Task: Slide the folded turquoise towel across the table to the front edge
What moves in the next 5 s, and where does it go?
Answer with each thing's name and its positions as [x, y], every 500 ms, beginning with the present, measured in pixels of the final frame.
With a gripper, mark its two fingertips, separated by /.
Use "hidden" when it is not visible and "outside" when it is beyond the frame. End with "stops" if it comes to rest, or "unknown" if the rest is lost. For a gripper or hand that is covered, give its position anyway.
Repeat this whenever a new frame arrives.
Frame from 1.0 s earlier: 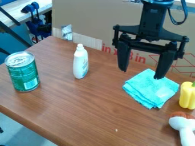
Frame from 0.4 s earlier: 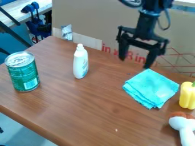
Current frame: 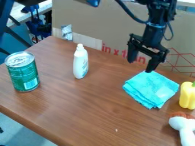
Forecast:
folded turquoise towel: [151, 89] [150, 89] [150, 90] [142, 97] [130, 110] [123, 124] [118, 130] [114, 132] [112, 130] stops
black robot gripper: [130, 62]/[148, 72] [132, 72]/[150, 82] [134, 82]/[153, 91] [127, 93]/[147, 101] [116, 103]/[136, 113] [109, 115]/[129, 127] [103, 122]/[124, 135] [101, 108]/[124, 119] [102, 81]/[127, 90] [98, 81]/[125, 91] [97, 85]/[124, 98]

